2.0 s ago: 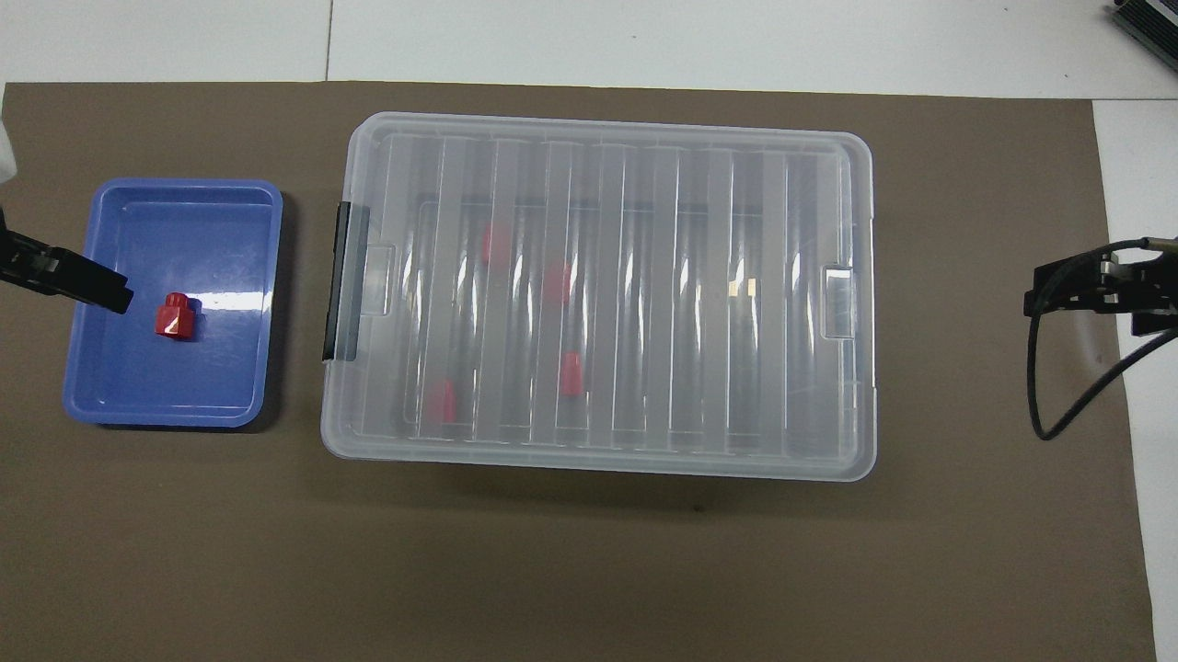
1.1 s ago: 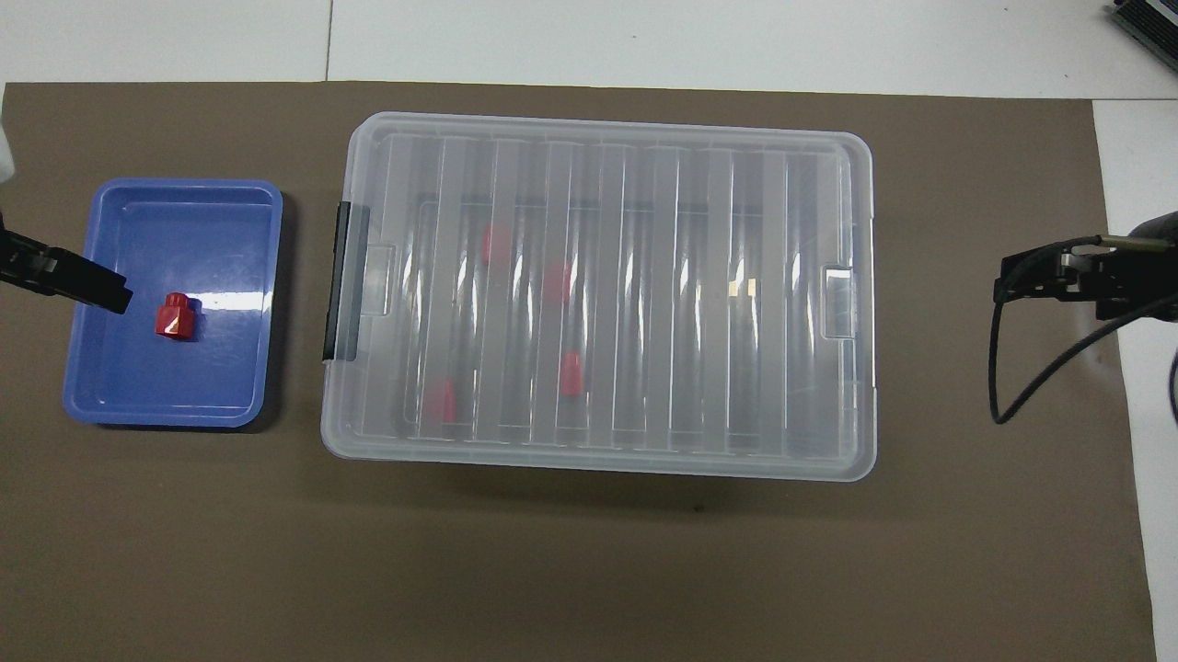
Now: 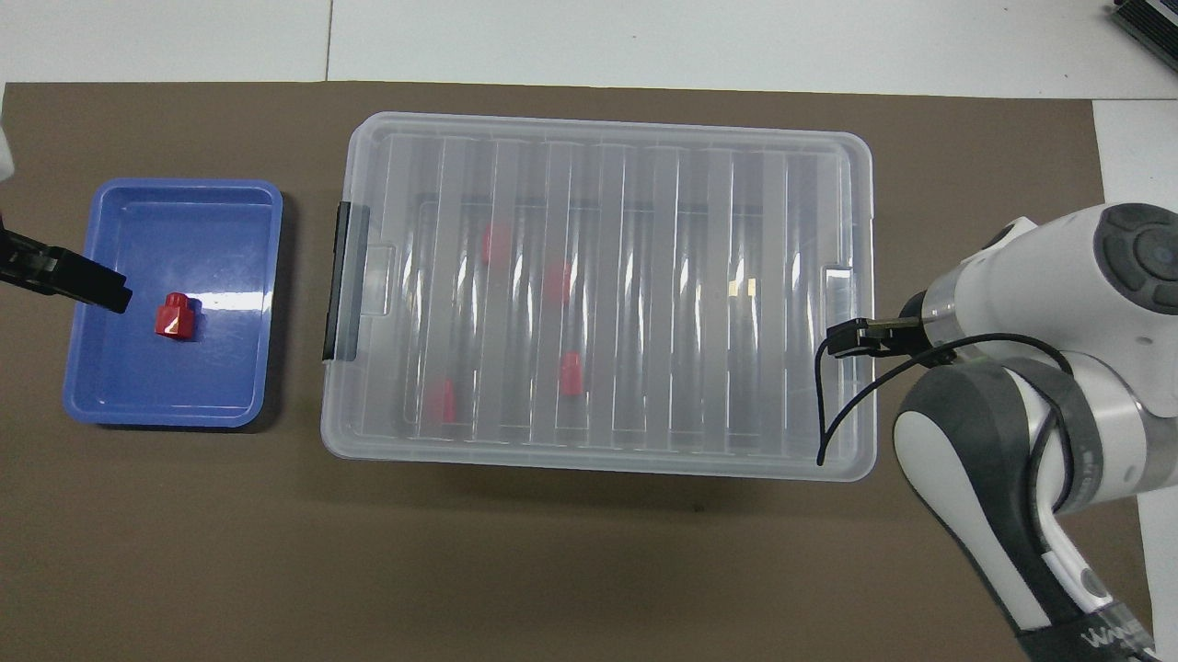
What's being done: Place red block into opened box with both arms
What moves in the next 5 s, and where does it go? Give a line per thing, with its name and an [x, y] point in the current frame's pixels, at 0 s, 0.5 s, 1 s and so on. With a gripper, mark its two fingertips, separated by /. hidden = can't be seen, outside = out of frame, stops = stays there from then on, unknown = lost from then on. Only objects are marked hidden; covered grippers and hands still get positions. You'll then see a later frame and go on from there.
clear plastic lid: [604, 296] [638, 294] [702, 294] [743, 296] [788, 300] [817, 303] stops
robot's left gripper: [119, 295]/[17, 277] [128, 282]/[22, 277] [127, 275]/[20, 274] [132, 271]/[26, 275] [130, 271]/[24, 278] [130, 277]/[23, 285] [114, 277]/[19, 290] [147, 290]/[67, 288] [187, 297]/[116, 294] [190, 308]/[129, 306] [177, 317]/[153, 317]
robot's right gripper: [919, 356]/[842, 356] [963, 361]/[886, 356] [1028, 364]/[951, 354] [1089, 361]/[1012, 354] [1125, 370]/[1047, 362] [1150, 372]/[1072, 369] [1169, 347]/[1082, 341] [1108, 334]/[1009, 314] [1104, 328]/[998, 302] [1134, 336]/[1028, 312] [1140, 341]/[1035, 317]

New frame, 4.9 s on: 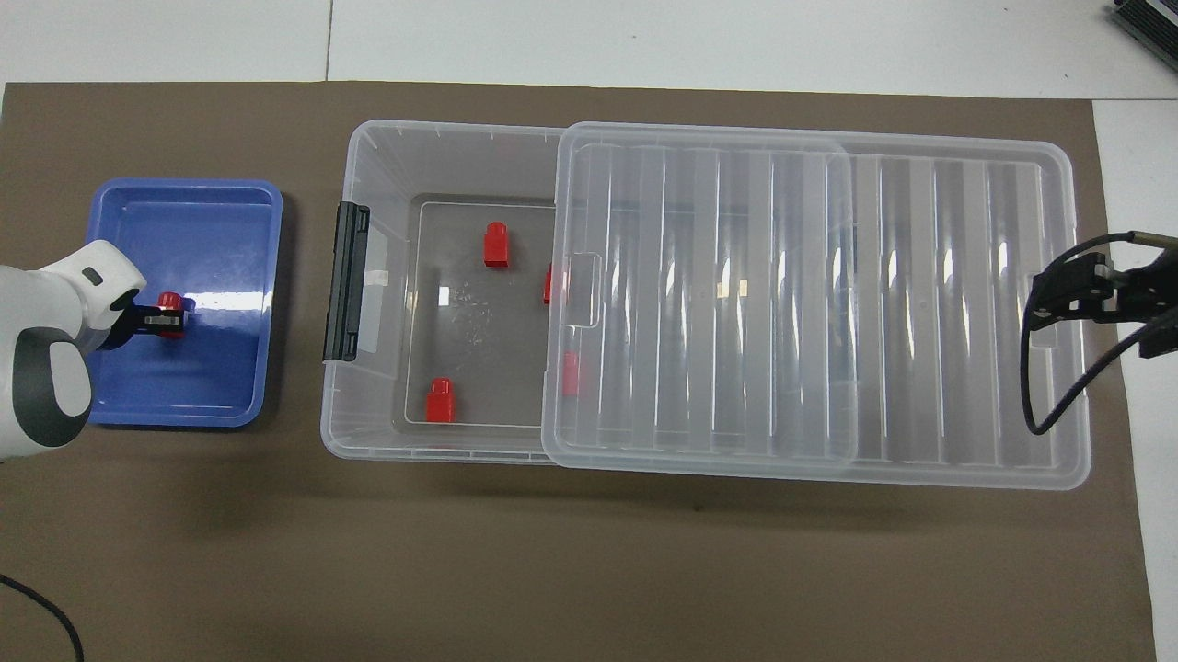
clear plastic lid: [817, 303] [817, 303] [817, 303] [817, 303] [817, 303] [817, 303] [817, 303] [817, 303] [817, 303] [796, 303] [753, 301]
red block: [169, 314] [157, 305] [204, 258] [355, 260] [432, 295] [462, 302] stops
robot's left gripper: [180, 317]/[149, 317] [168, 305]/[143, 307] [209, 234]/[185, 251] [356, 218]/[336, 241] [450, 287]/[427, 302] [476, 297]/[454, 308] [476, 292]/[455, 302] [481, 276]/[439, 298] [413, 231]/[350, 275] [174, 295]/[70, 315] [176, 338]/[76, 352]
robot's right gripper: [1139, 341]/[1034, 317] [1139, 334]/[1034, 310] [1126, 316]/[1022, 298] [1123, 296]/[1021, 281] [1117, 294]/[1018, 279] [1106, 298]/[1073, 290] [1135, 325]/[1134, 324] [1115, 333]/[1114, 332] [1093, 332]/[1092, 332] [1061, 338]/[1060, 338] [1002, 348]/[1001, 348]

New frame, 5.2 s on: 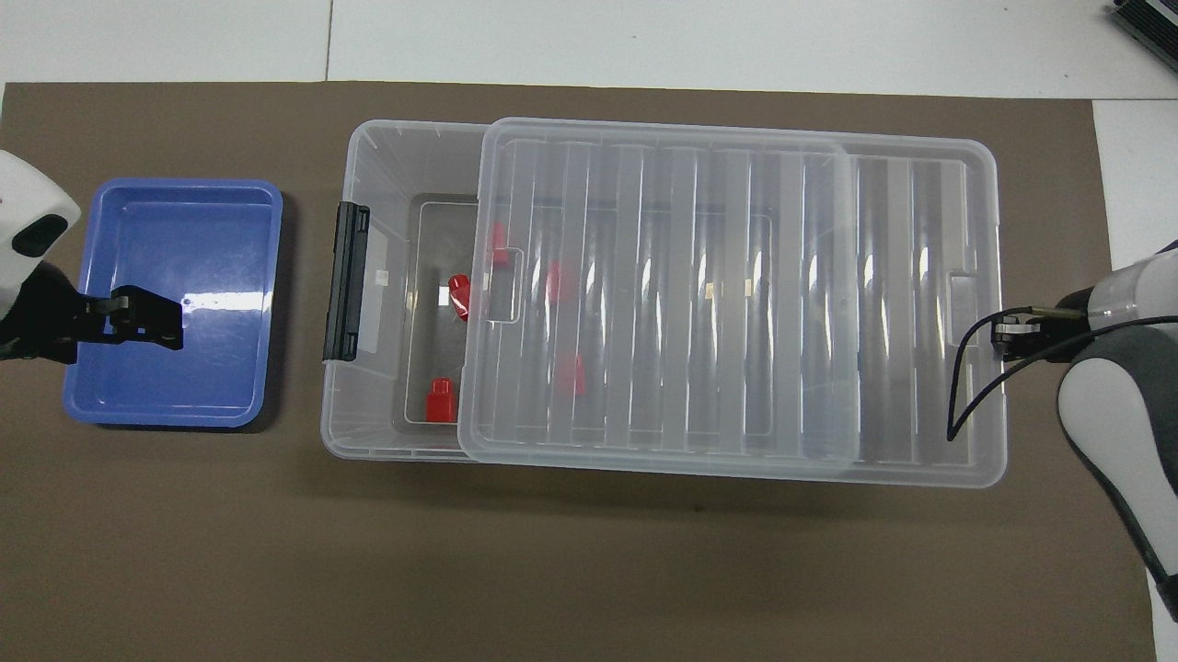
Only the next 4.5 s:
clear plastic lid: [734, 300] [673, 298] [626, 296] [617, 296] [604, 296] stops
robot's left gripper: [159, 330]/[55, 345] [143, 331]/[38, 349] [140, 332]/[34, 350] [122, 334]/[16, 349] [122, 332]/[16, 347] [152, 300]/[51, 314] stops
robot's right gripper: [976, 347]/[975, 347] [914, 348]/[914, 348] [885, 352]/[884, 352] [873, 354]/[873, 354] [888, 344]/[887, 344] [991, 304]/[985, 302] [1126, 295]/[1060, 273] [1153, 303]/[1055, 276] [1125, 311]/[1026, 291] [1126, 318]/[1027, 302]

